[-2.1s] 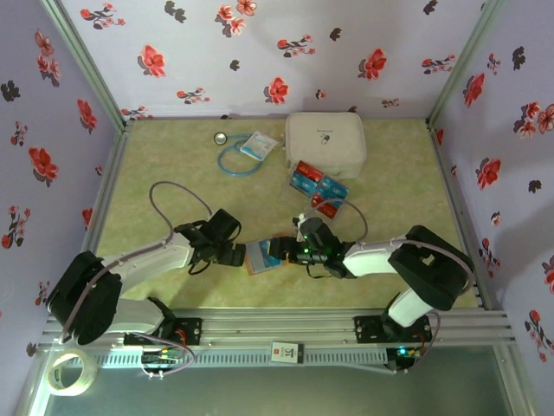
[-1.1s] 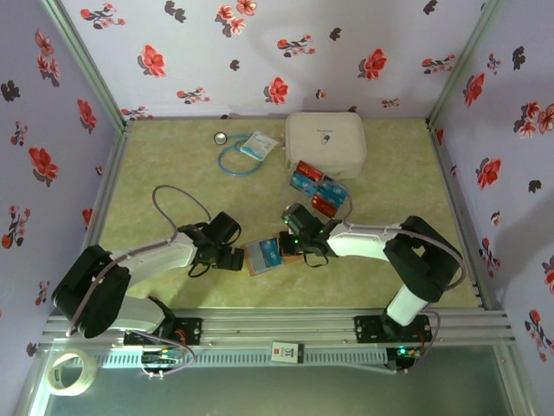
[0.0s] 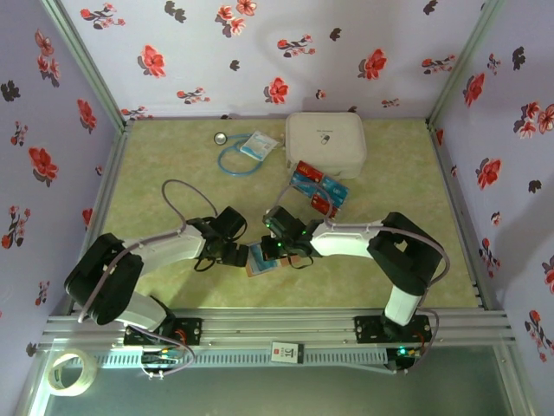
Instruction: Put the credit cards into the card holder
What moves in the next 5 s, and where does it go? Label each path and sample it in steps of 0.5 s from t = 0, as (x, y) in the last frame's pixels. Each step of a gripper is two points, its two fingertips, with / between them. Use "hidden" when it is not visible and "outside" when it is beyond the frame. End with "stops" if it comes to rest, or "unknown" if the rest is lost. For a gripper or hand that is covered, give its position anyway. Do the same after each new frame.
robot's right gripper: (266, 250)/(266, 250) (273, 244)/(273, 244) (278, 248)/(278, 248) (278, 252)/(278, 252) (272, 255)/(272, 255) (269, 255)/(269, 255) (271, 250)/(271, 250) (271, 246)/(271, 246) (267, 248)/(267, 248) (262, 249)/(262, 249) (261, 242)/(262, 242)

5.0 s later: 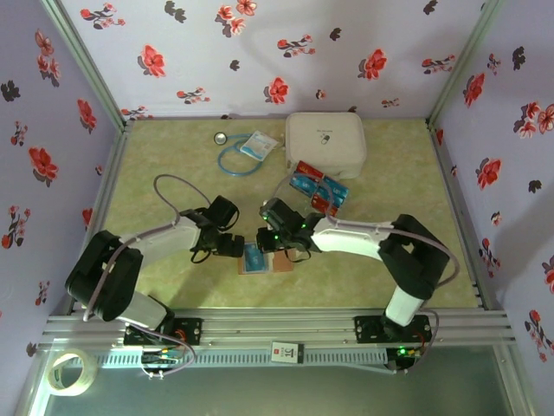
robot's left gripper: (206, 246)/(236, 249) (207, 235)/(237, 237) (204, 247)/(234, 247) (202, 255)/(232, 254) (203, 257)/(233, 258) (203, 257)/(233, 258) (212, 244)/(241, 243) (225, 249)/(253, 248) (231, 252)/(258, 252) (235, 250)/(262, 251) (237, 244)/(264, 244)
robot's right gripper: (261, 243)/(262, 242) (286, 237)/(294, 237) (282, 250)/(282, 250) (266, 254)/(266, 254) (264, 256)/(264, 256) (262, 255)/(262, 255) (292, 240)/(303, 240) (302, 248)/(302, 248) stops

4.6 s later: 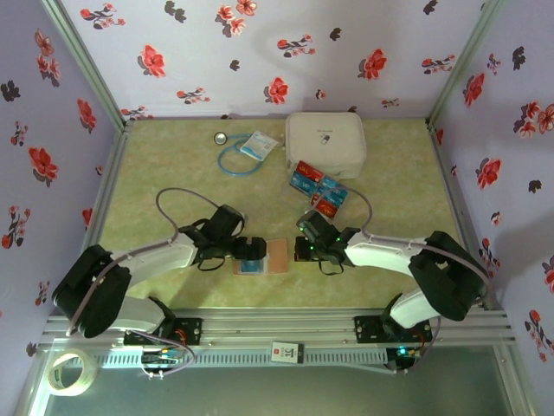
tan leather card holder: (261, 257) (265, 256) (269, 255) stops
robot's left gripper: (236, 249)/(263, 250) (240, 244)/(266, 244) (261, 242)/(286, 242) (268, 246)/(292, 242) (259, 237)/(283, 232) (225, 219)/(250, 210) (212, 226)/(238, 216) (223, 231)/(251, 226) (236, 237)/(263, 238) (235, 239)/(263, 241) (231, 240)/(259, 244)
robot's right gripper: (300, 250)/(300, 250) (299, 249)/(299, 249) (300, 246)/(300, 246) (299, 246)/(304, 247) (300, 237)/(308, 238) (259, 243)/(262, 243) (265, 256)/(265, 256) (274, 259)/(274, 259) (272, 258)/(272, 258) (272, 257)/(274, 257) (292, 241)/(301, 241)

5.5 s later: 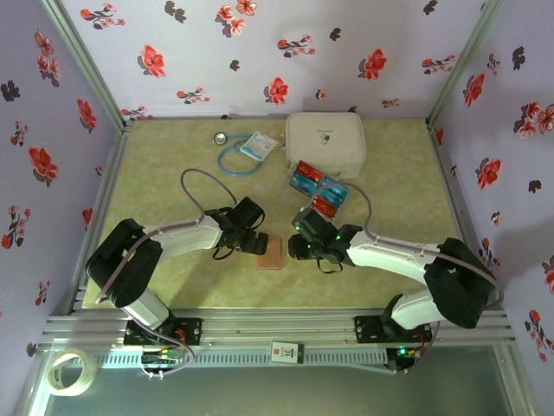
robot's right gripper: (294, 246)/(302, 246) (292, 246)/(296, 246) (288, 245)/(288, 245) (275, 247)/(275, 247) (272, 247)/(272, 247) stops

